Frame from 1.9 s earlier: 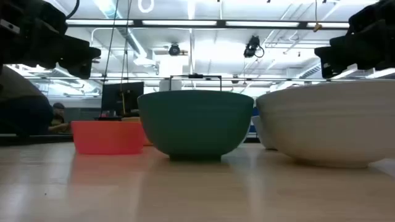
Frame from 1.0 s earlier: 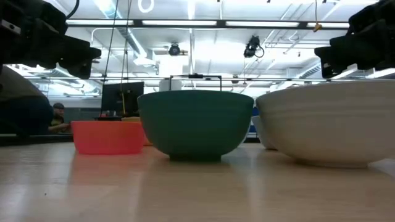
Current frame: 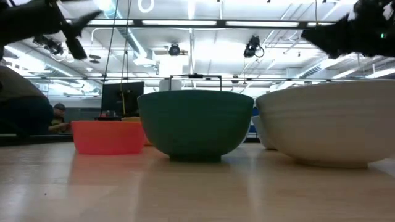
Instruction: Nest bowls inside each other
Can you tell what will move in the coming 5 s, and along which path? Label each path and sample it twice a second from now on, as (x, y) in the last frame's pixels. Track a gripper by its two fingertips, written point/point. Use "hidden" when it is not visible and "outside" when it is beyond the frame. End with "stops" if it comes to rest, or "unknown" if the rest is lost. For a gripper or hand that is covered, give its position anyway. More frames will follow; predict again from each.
robot's left gripper: (101, 6)/outside outside (110, 6)/outside (120, 23)/(124, 15) outside outside (137, 24)/(142, 14) (138, 37)/(143, 32) (153, 27)/(156, 23) (142, 34)/(144, 32) (150, 40)/(150, 37)
robot's right gripper: (304, 28)/(302, 33) outside/(320, 7) outside outside/(244, 1) outside outside outside (253, 29)/(258, 33) (222, 57)/(229, 63) (214, 70)/(221, 75) (216, 70)/(223, 75)

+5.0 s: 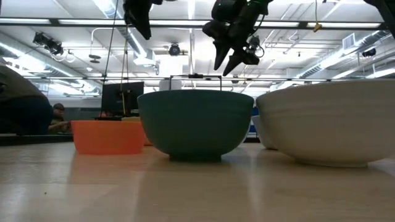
light orange bowl: (153, 131) (153, 131) (153, 130) (152, 129) (151, 127) (149, 126) (150, 129) (151, 131) (150, 131) (161, 116) (179, 91)
robot's left gripper: (150, 40)/(150, 37) (155, 51)/(150, 47) (142, 91)/(139, 88) (153, 112)/(154, 110) (154, 131)/(156, 130) (158, 128)/(160, 127) (166, 99)/(167, 100) (152, 117)/(153, 120) (158, 118)/(161, 120) (167, 129)/(167, 129) (175, 97)/(175, 96)
robot's right gripper: (216, 70)/(223, 75) (231, 42)/(237, 48) (248, 23)/(255, 29) stops

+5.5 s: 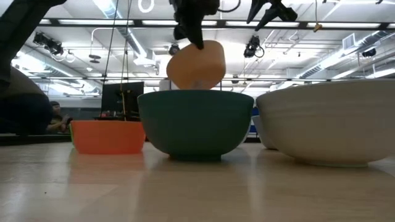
beige bowl: (290, 131) (290, 131) (296, 131) (296, 131) (296, 131) hidden hidden hidden hidden (242, 88) (213, 97)
light orange bowl: (197, 66) (206, 83) hidden hidden hidden hidden hidden hidden hidden hidden hidden
robot's left gripper: (202, 49)/(202, 48) (210, 63)/(211, 61) (198, 53)/(199, 48) outside outside outside outside outside outside outside outside
robot's right gripper: (248, 24)/(255, 30) (246, 22)/(253, 28) (265, 27)/(272, 32) (300, 54)/(309, 57) (314, 95)/(322, 95) (321, 124)/(330, 124) (308, 111)/(317, 111) (329, 122)/(337, 120) (327, 129)/(328, 129) (264, 84)/(264, 84) (228, 91)/(230, 92)

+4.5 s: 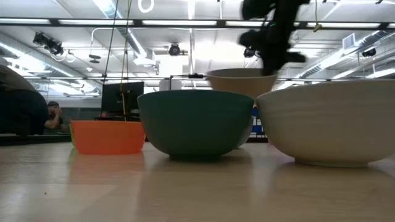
dark green bowl: (196, 124) (196, 124) (196, 124) (196, 124) (196, 124) (196, 124) (196, 124) (189, 124) (185, 124) stops
cream ribbed bowl: (336, 123) (336, 123) (336, 123) (336, 123) (336, 123) (336, 123) (336, 123) (296, 68) (243, 65) (223, 103) (219, 116)
beige bowl: (242, 88) (213, 97) (215, 105) (217, 114) (219, 122) stops
robot's right gripper: (264, 84)/(264, 84) (228, 91)/(230, 92) (234, 82)/(241, 83) (266, 58)/(273, 60) (320, 47)/(327, 53) (347, 81)/(354, 87) (352, 113)/(359, 118) (318, 85)/(318, 85) (256, 71)/(256, 71) (238, 100)/(239, 100) (243, 84)/(248, 89)

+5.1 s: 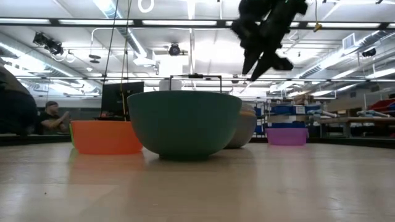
dark green bowl: (185, 124) (185, 124) (185, 124) (187, 88) (218, 62) (226, 107) (223, 107) (222, 108) stops
robot's left gripper: outside outside outside outside outside outside outside (136, 12)/(136, 4) (133, 15)/(132, 8) (103, 58)/(95, 51) (104, 91)/(95, 85)
robot's right gripper: (244, 75)/(250, 80) (238, 47)/(249, 57) (234, 98)/(250, 108) (225, 101)/(227, 102) (246, 72)/(246, 72) (246, 86)/(250, 88) (254, 57)/(259, 61) (245, 88)/(249, 90) (255, 70)/(258, 72) (291, 38)/(294, 40) (284, 45)/(287, 48)

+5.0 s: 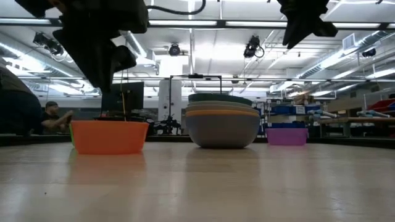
small red-orange bowl: (109, 137) (109, 137) (109, 137) (143, 73) (190, 46) (209, 76) hidden hidden hidden hidden hidden
robot's left gripper: (104, 91)/(95, 85) (103, 104)/(95, 98) (97, 129)/(90, 125) (117, 102)/(117, 102) (197, 39)/(197, 39) (224, 69)/(225, 68) (226, 64)/(229, 57) outside outside outside outside
robot's right gripper: (284, 45)/(287, 48) (284, 45)/(286, 47) (284, 43)/(287, 46) (284, 44)/(287, 46) (284, 45)/(287, 47) (284, 44)/(287, 47) (284, 45)/(287, 47) (291, 91)/(294, 91) (284, 110)/(285, 111) (276, 120)/(279, 122) (277, 128)/(281, 129)

